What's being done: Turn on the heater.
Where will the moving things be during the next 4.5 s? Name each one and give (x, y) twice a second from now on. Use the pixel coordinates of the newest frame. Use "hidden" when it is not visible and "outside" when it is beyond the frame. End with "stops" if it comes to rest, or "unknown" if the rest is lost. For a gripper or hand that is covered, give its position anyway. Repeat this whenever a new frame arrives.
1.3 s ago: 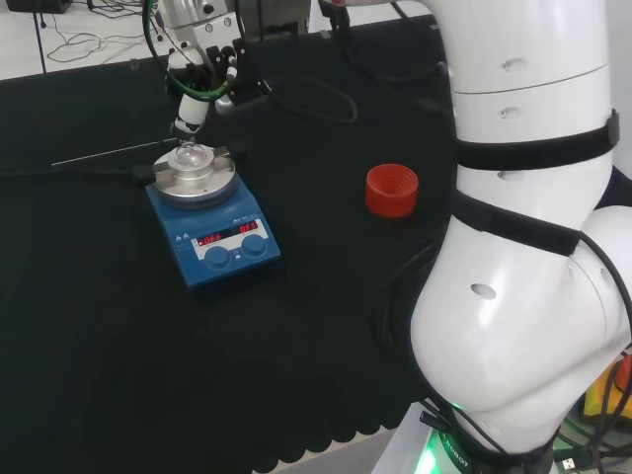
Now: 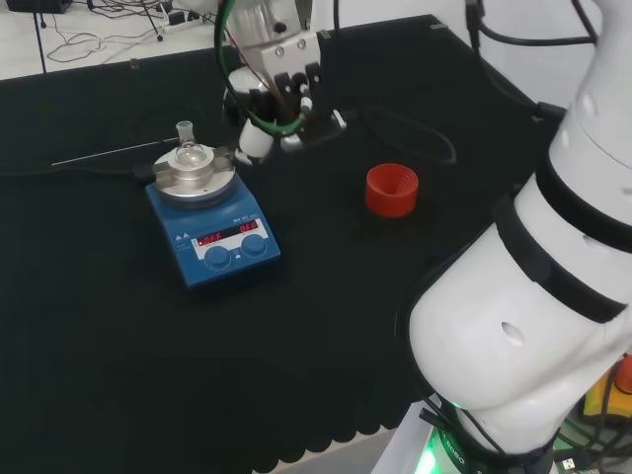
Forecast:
robot's hand: (250, 146) (263, 187) (267, 209) (259, 229) (256, 238) (255, 246) (255, 251) stops

